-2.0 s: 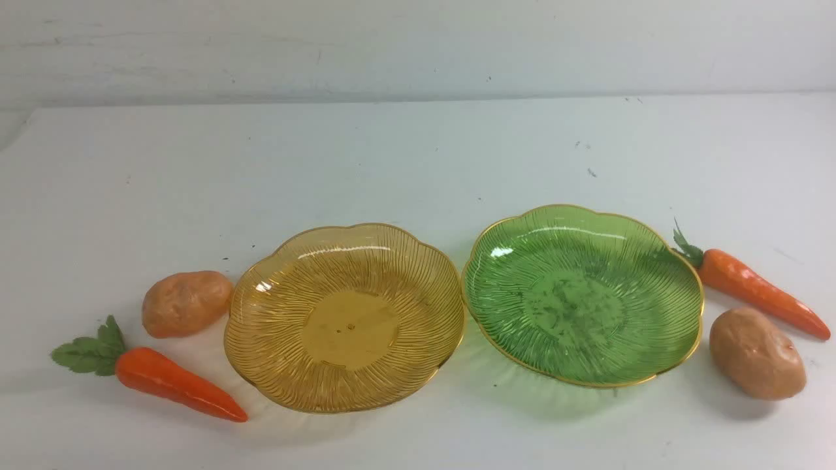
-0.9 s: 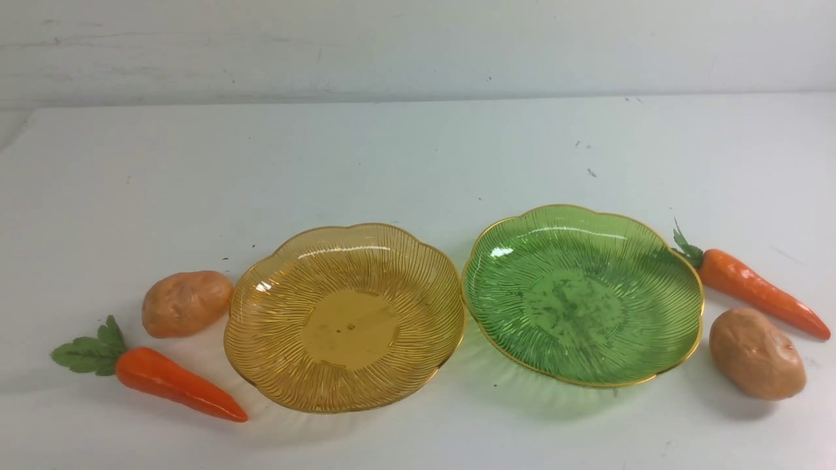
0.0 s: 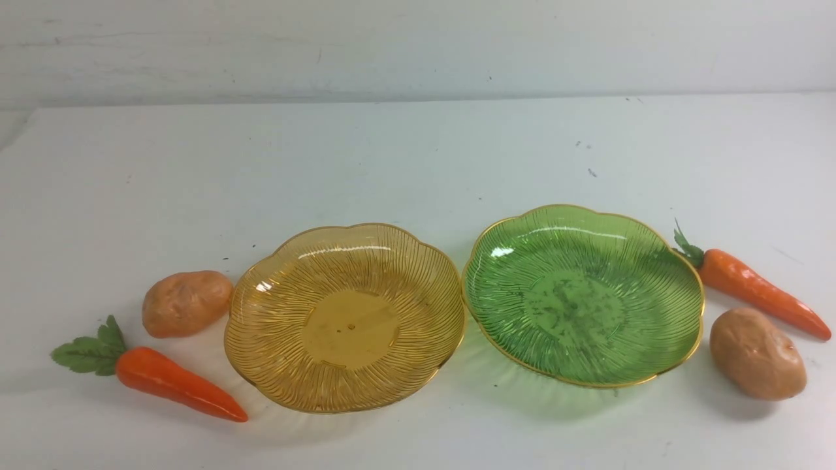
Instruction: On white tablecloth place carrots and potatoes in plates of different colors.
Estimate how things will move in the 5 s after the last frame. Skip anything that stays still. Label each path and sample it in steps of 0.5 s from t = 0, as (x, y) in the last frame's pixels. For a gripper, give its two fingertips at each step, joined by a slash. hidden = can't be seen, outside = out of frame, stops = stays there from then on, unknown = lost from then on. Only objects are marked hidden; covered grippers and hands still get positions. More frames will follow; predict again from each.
brown potato: (756, 352) (756, 352) (756, 352) (765, 347) (774, 341) (751, 309) (650, 254) (607, 246) (603, 269) (599, 291) (592, 304)
robot's right gripper: outside outside (762, 398)/outside (769, 435)/(833, 424) (782, 307)/outside (611, 277)/(658, 274) (593, 328)/(651, 324) (760, 275)/(775, 272) (768, 317)/(802, 314) (766, 353)/(821, 338) (811, 271)/outside

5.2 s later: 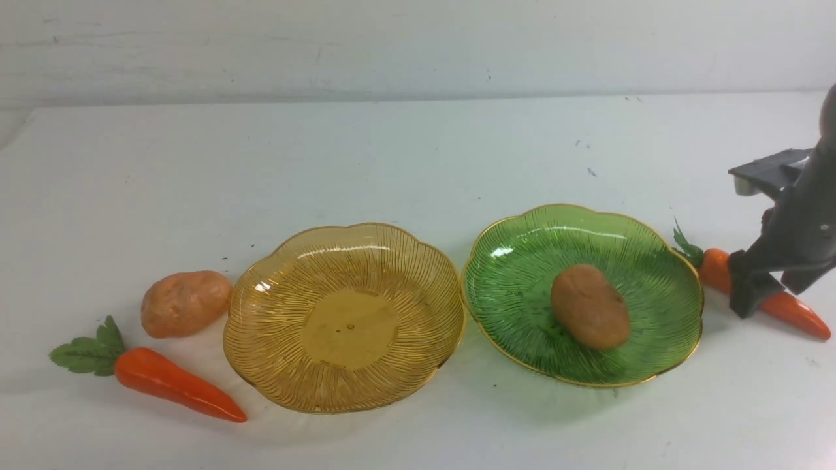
orange carrot with green leaves: (754, 287) (772, 193) (492, 141) (342, 304) (342, 312) stops
orange carrot with green leaves: (153, 375) (153, 375) (153, 375) (153, 375) (153, 375) (153, 375) (153, 375) (153, 375) (144, 386) (128, 380) (178, 263)
robot's left gripper: outside outside outside outside (36, 439)/(36, 439) (50, 434)/(117, 410) (135, 415)/(193, 372) (111, 442)/(138, 430) (110, 297)/(137, 285) (294, 301)/(330, 284) (303, 300)/(358, 280)
robot's right gripper: (713, 162)/(738, 163) (387, 299)/(411, 289) (404, 255)/(439, 240) (831, 224)/(831, 224) outside outside outside outside outside outside outside

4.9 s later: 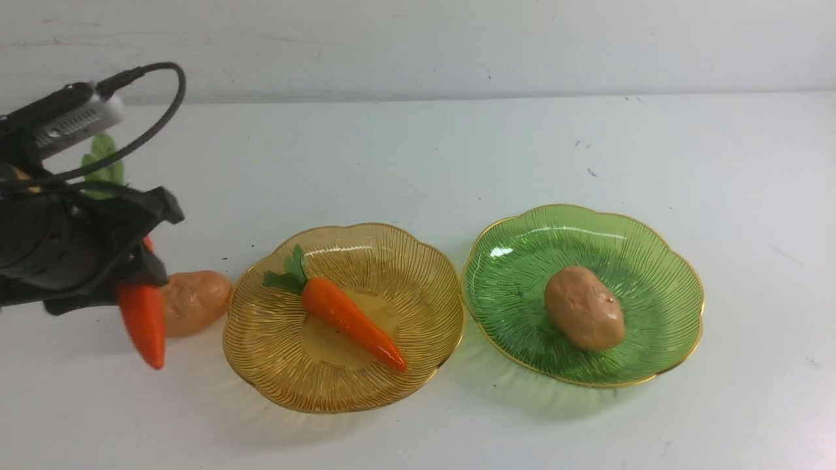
brown potato: (584, 308) (584, 308) (584, 308) (584, 308) (584, 308) (584, 308) (584, 308) (584, 308) (584, 308) (601, 312) (618, 320)
orange carrot with green leaves: (131, 260) (301, 284) (346, 307) stops
brown potato: (187, 303) (187, 303) (187, 303) (187, 303) (187, 303) (197, 290) (184, 214) (364, 172) (519, 215) (547, 261) (564, 269)
robot's left gripper: (303, 304)/(359, 285) (141, 262)/(146, 262) (132, 289)/(158, 289) (141, 284)/(197, 301) (160, 296)/(206, 315) (152, 239)/(183, 251) (331, 143)/(363, 150) (517, 241)/(553, 254) (505, 275)/(558, 295) (497, 216)/(532, 227) (461, 201)/(461, 201)

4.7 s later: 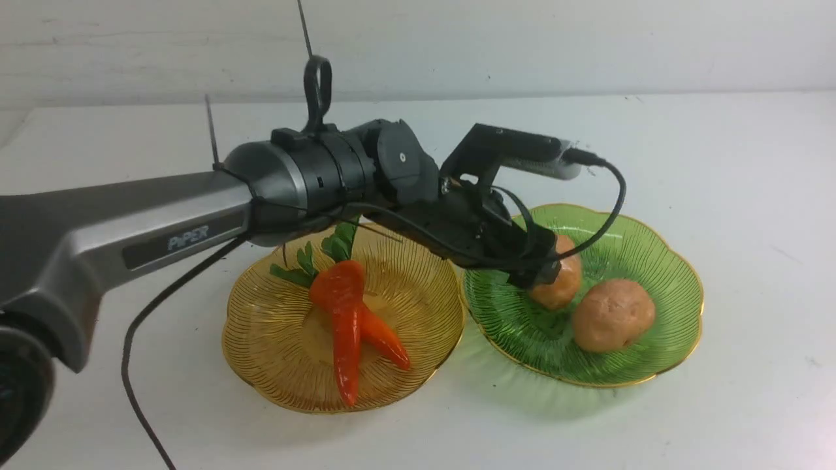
brown potato: (553, 270) (572, 269) (556, 270) (539, 272) (529, 273) stops
robot's left gripper: (475, 212)/(479, 213) (461, 201)/(461, 201) (460, 215)/(460, 215) (444, 230)/(444, 230) (406, 218)/(406, 218) (240, 195)/(240, 195) (119, 215)/(119, 215) (198, 268)/(198, 268) (107, 364)/(107, 364) (25, 465)/(25, 465) outside

